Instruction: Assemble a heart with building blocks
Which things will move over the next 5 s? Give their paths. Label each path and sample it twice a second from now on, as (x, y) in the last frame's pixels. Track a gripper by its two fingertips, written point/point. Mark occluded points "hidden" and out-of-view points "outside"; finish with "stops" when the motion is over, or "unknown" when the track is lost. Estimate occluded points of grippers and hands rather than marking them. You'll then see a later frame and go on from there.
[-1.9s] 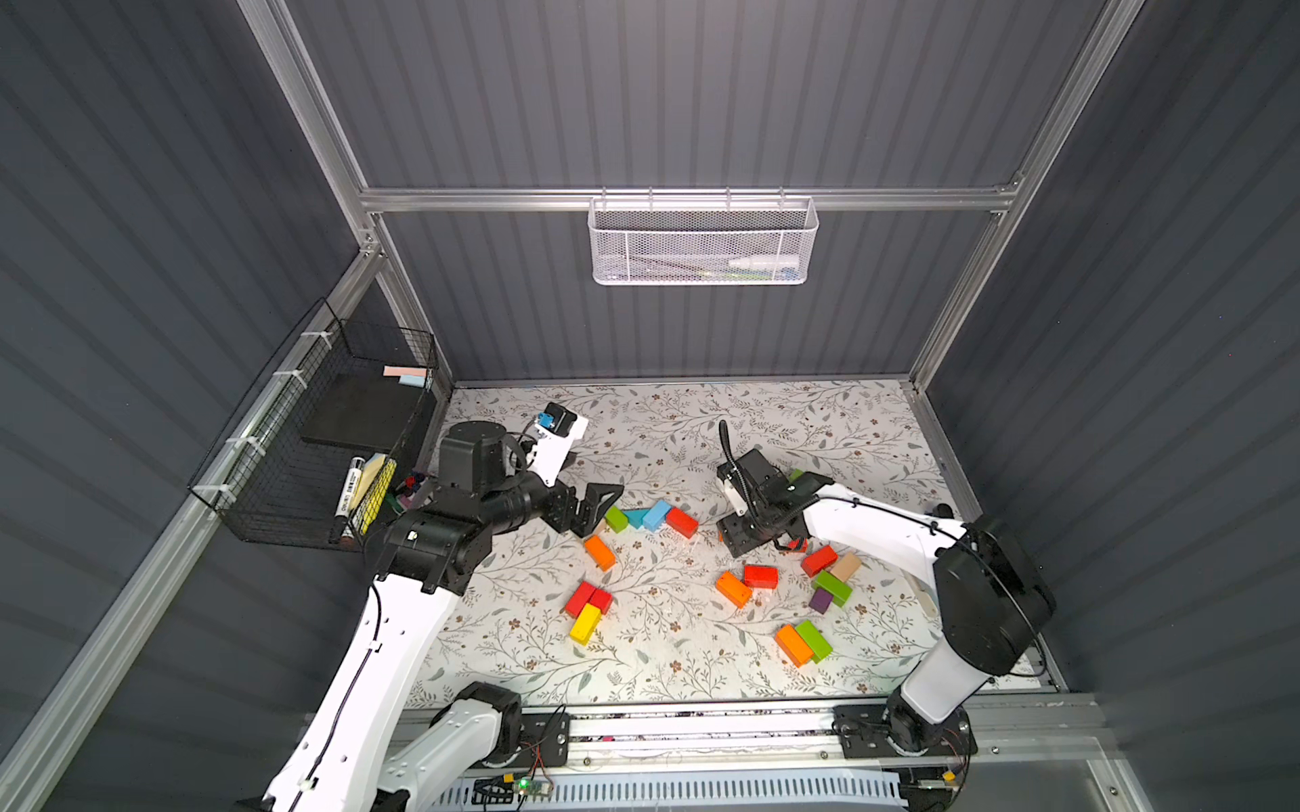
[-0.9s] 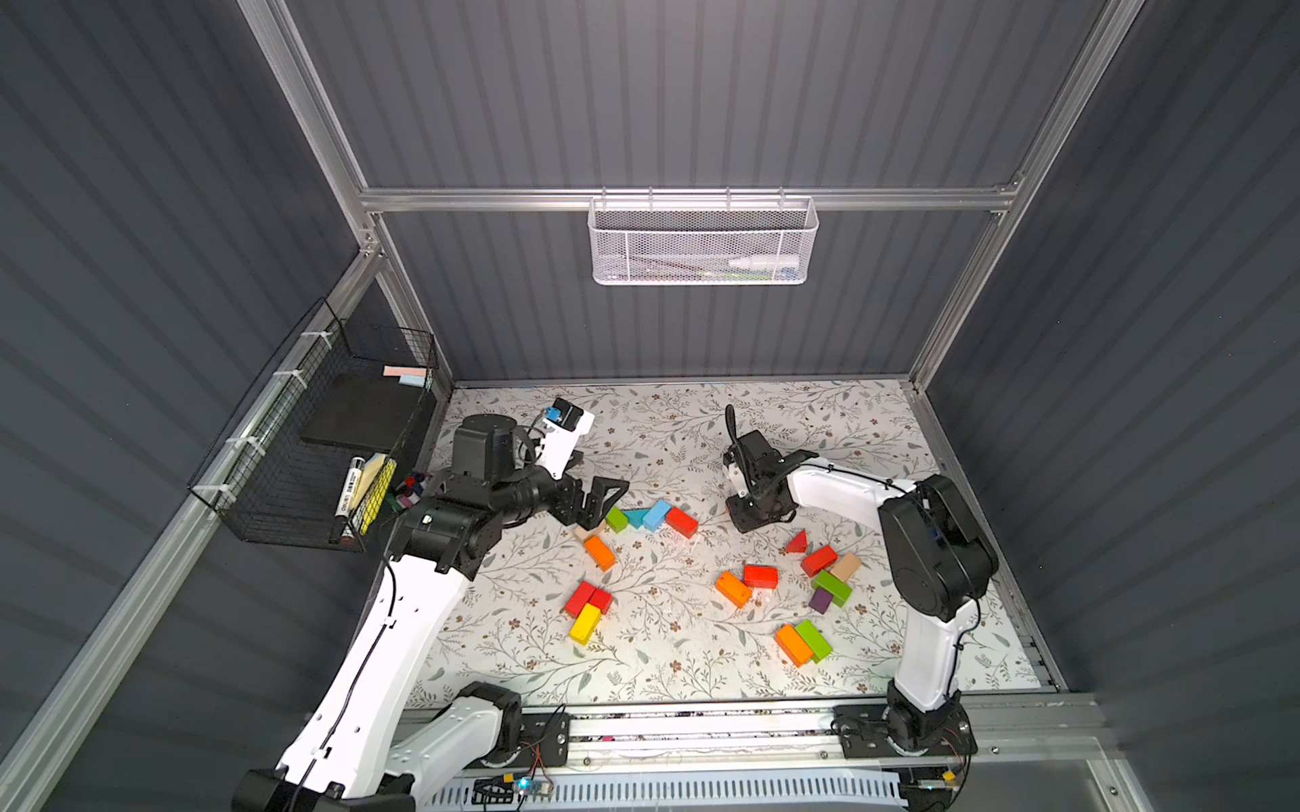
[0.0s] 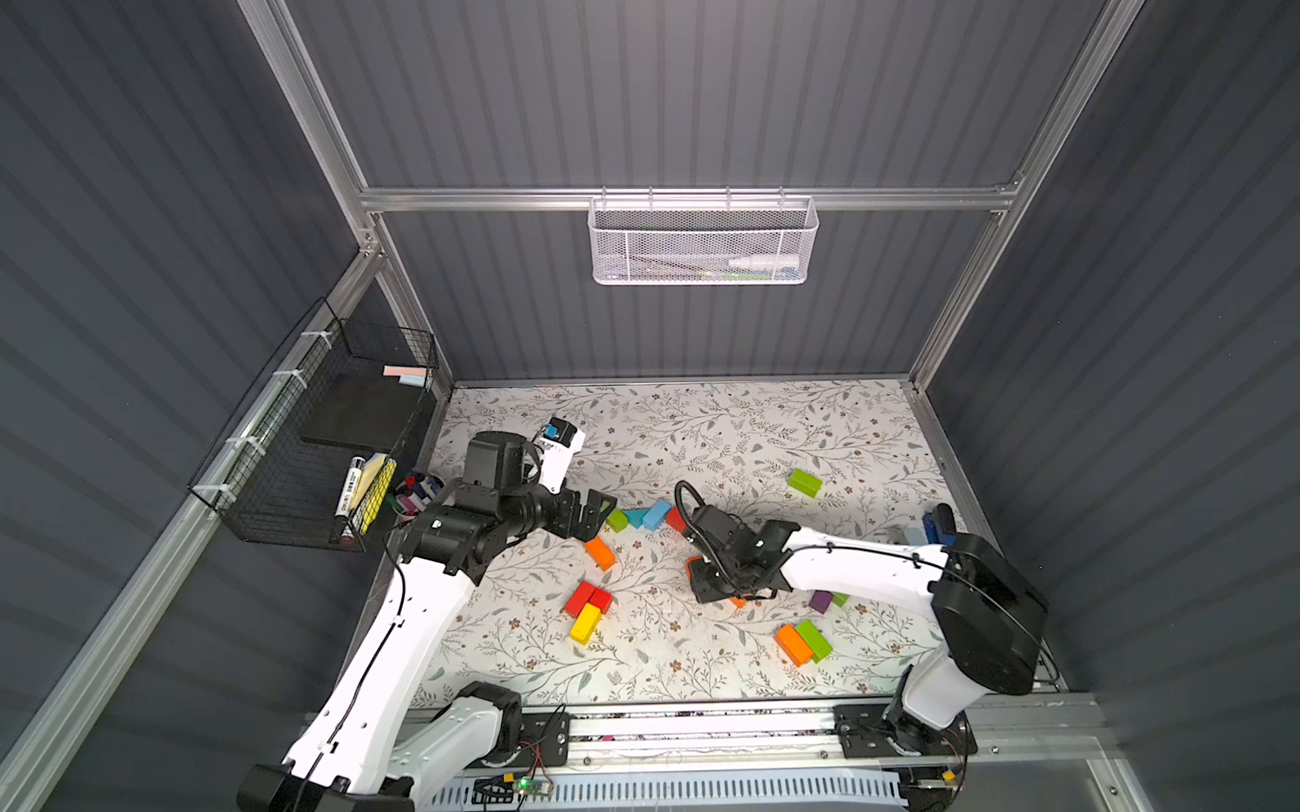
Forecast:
robot's left gripper: (568, 486)/(614, 502) (563, 500)/(611, 508) (586, 516)/(630, 524) (653, 566)/(685, 582) (656, 571)/(681, 586) (666, 567)/(678, 575) (671, 554)/(684, 561) (668, 547)/(681, 554) stops
robot's right gripper: (695, 583)/(709, 580) (672, 576)/(701, 573) (675, 579)/(699, 573) (736, 566)/(762, 559) (742, 580)/(774, 566) stops

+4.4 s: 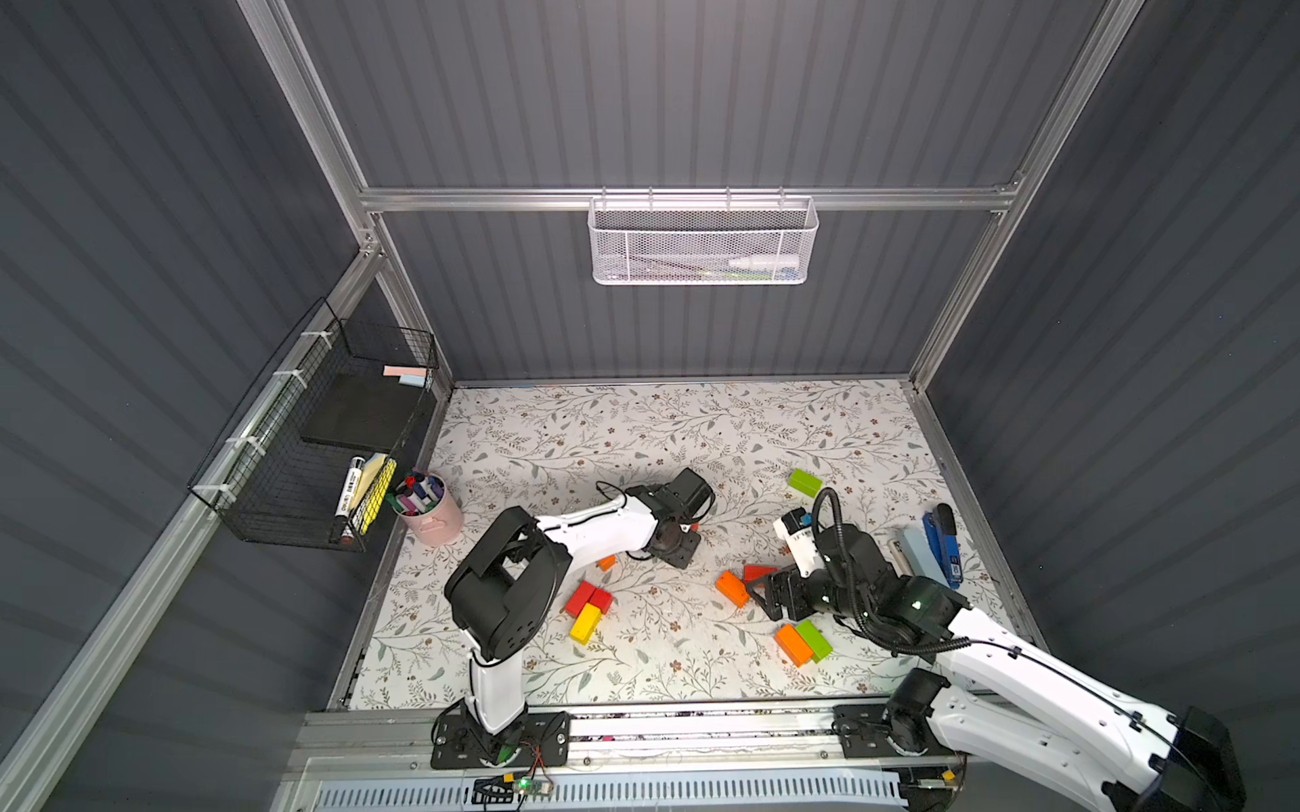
robot's left gripper: (666, 545)/(679, 551) (665, 541)/(678, 548) (652, 536)/(682, 550) (572, 512)/(610, 512) (489, 487)/(528, 472) (525, 519)/(536, 514) (561, 544)/(561, 544) (568, 549)/(568, 549) (576, 542)/(576, 542) (576, 541)/(576, 541) (561, 538)/(561, 538)
robot's right gripper: (748, 584)/(782, 570) (748, 585)/(782, 571) (745, 585)/(778, 572) (706, 570)/(736, 557) (609, 554)/(636, 539) (603, 552)/(626, 535) (612, 482)/(624, 477) (621, 497)/(627, 494) (615, 493)/(620, 490) (617, 505)/(622, 502) (621, 490)/(627, 486)

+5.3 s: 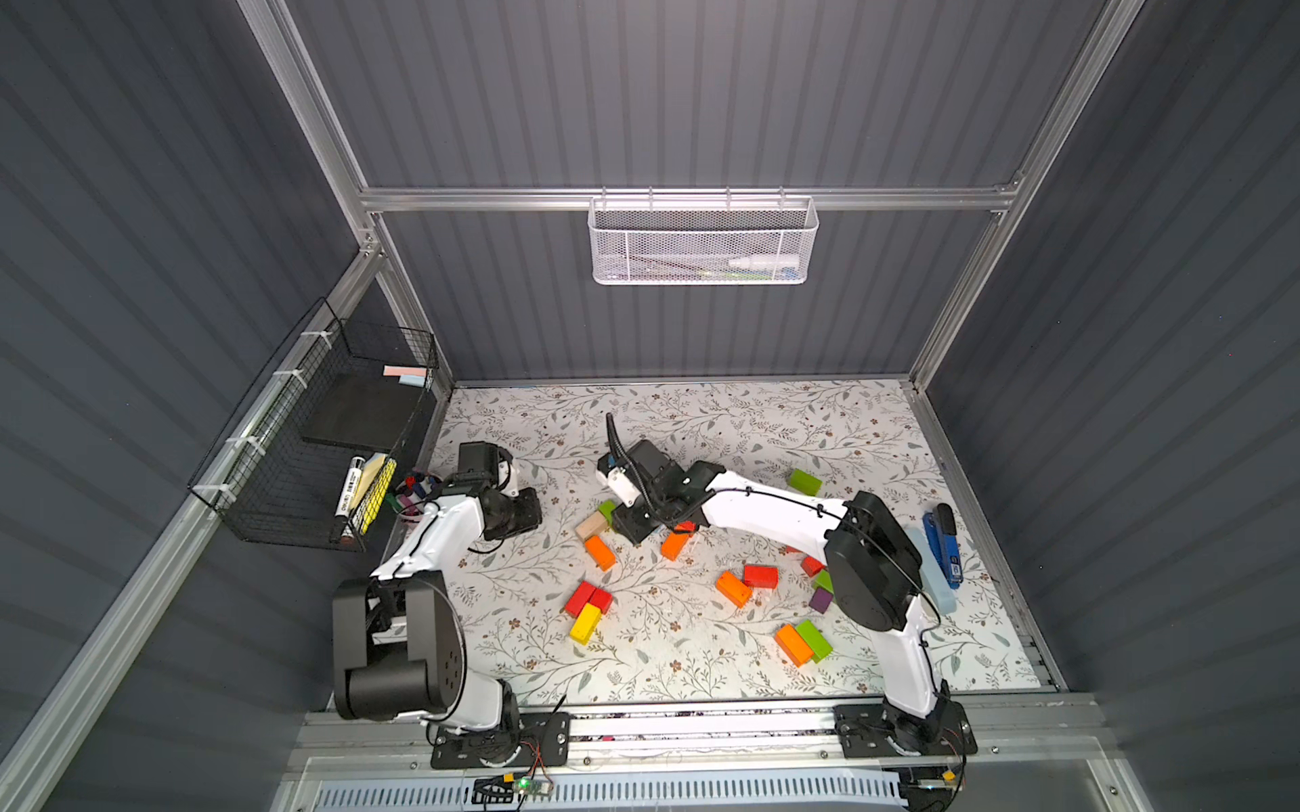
robot's left gripper: (533, 520)/(541, 517) (514, 499)/(531, 493) stops
robot's right gripper: (614, 527)/(627, 516) (597, 554)/(615, 537) stops

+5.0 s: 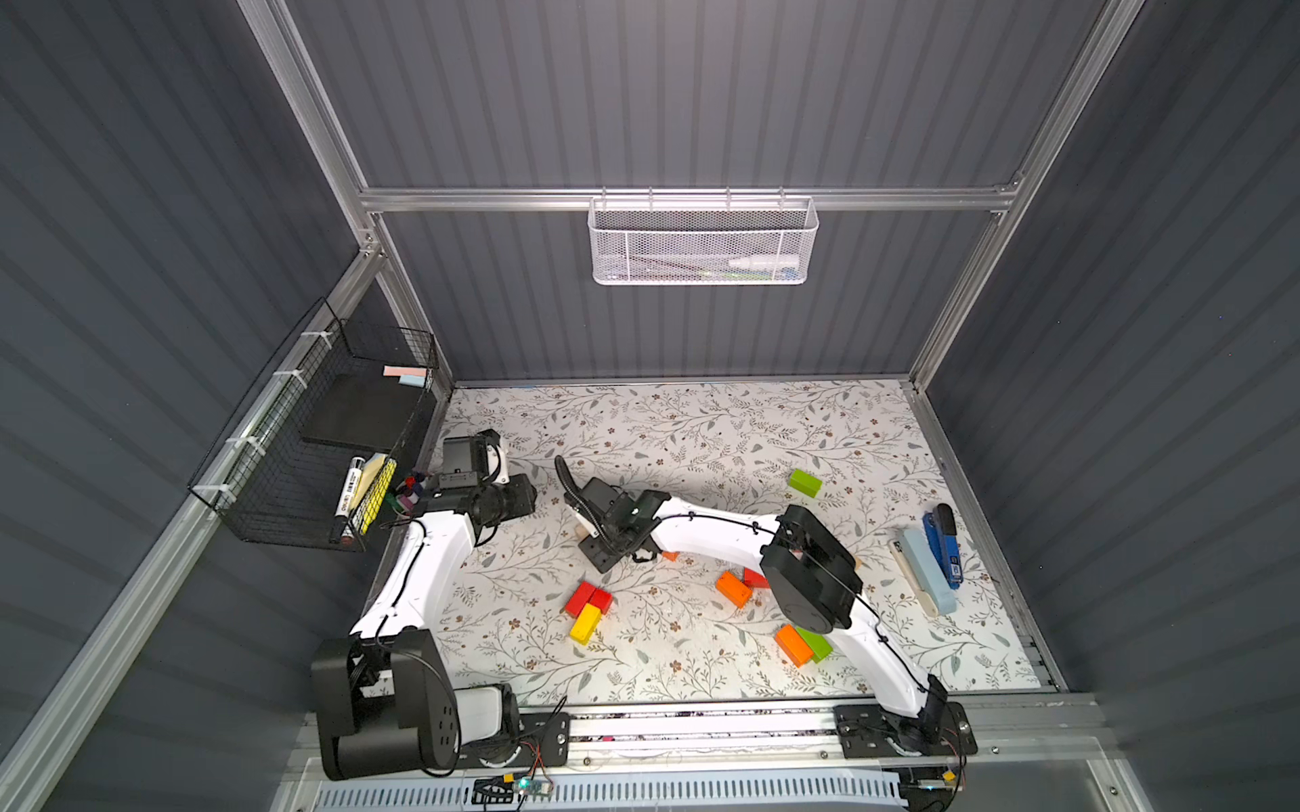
yellow rectangular block: (585, 623) (585, 623) (585, 623) (585, 623) (588, 630) (600, 627) (613, 619) hidden (652, 575) stops
robot's left gripper: (517, 499)/(534, 493) (512, 499)/(544, 490) (551, 529)/(585, 521) (575, 609)/(622, 604) (572, 631)/(616, 626) (588, 627)/(610, 626) (620, 602)/(636, 603) (651, 565)/(663, 573) stops
robot's right gripper: (590, 554)/(607, 538) (605, 568)/(625, 547) (656, 607)/(678, 587) (676, 607)/(698, 588) (684, 603)/(707, 585) (691, 601)/(714, 584) (688, 605)/(722, 573) (721, 595)/(754, 565) stops

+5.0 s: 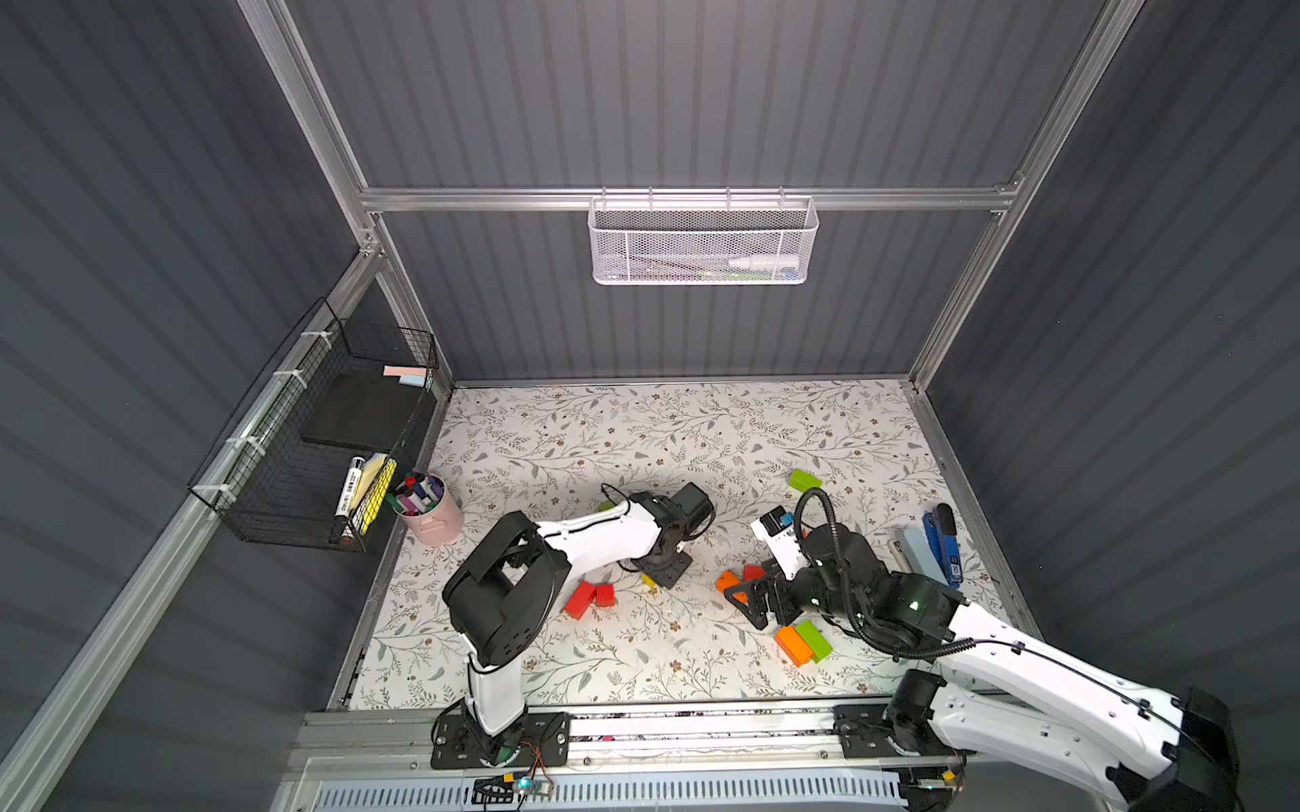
orange rectangular block: (731, 589) (731, 589) (731, 589) (731, 589) (731, 589) (732, 585) (733, 580) (733, 574) (686, 562) (643, 557) (621, 562)
robot's left gripper: (651, 565)/(663, 573) (651, 563)/(663, 571) (654, 560)/(666, 568) (654, 557)/(670, 567) (637, 539)/(670, 555) (602, 485)/(641, 492) (591, 475)/(635, 486) (581, 471)/(626, 484) (565, 467)/(613, 474) (500, 461)/(551, 452) (494, 464)/(545, 453)
robot's right gripper: (727, 590)/(762, 564) (727, 591)/(762, 566) (727, 592)/(762, 567) (727, 592)/(762, 567) (735, 583)/(769, 564) (743, 598)/(770, 586) (742, 611)/(769, 599) (733, 588)/(746, 581) (703, 576)/(714, 566) (642, 566)/(652, 556) (628, 575)/(638, 565)

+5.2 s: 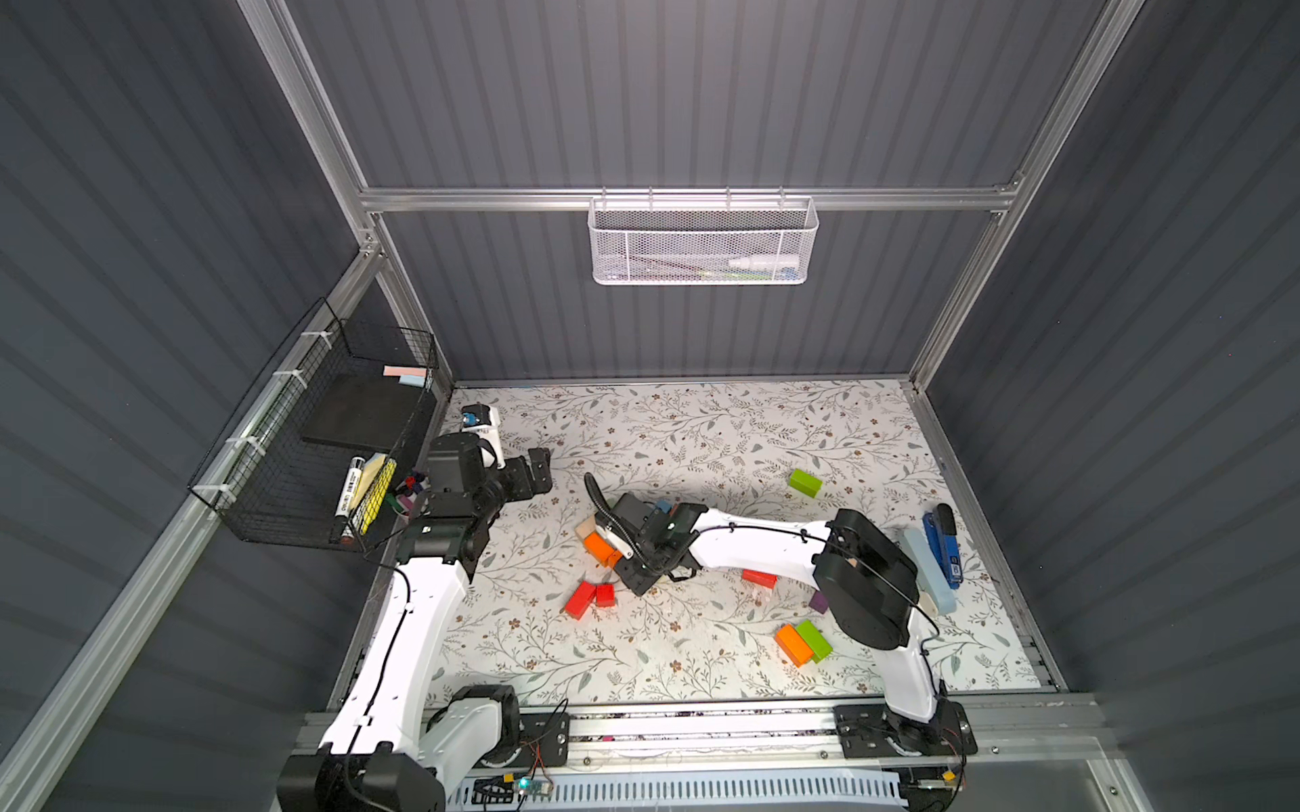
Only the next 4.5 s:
robot's left gripper: (496, 463)/(546, 452) (498, 463)/(548, 453) (500, 462)/(550, 452) (503, 463)/(552, 453) (499, 464)/(549, 454) (469, 474)/(520, 454) (469, 474)/(520, 454) (472, 473)/(522, 454) (500, 461)/(548, 454) (511, 460)/(558, 457)
robot's right gripper: (626, 576)/(637, 565) (625, 578)/(635, 567) (622, 580)/(636, 567) (614, 571)/(632, 552) (608, 597)/(618, 572) (596, 608)/(602, 581) (600, 602)/(605, 582) (602, 602)/(606, 587) (634, 593)/(643, 580) (642, 593)/(653, 581)

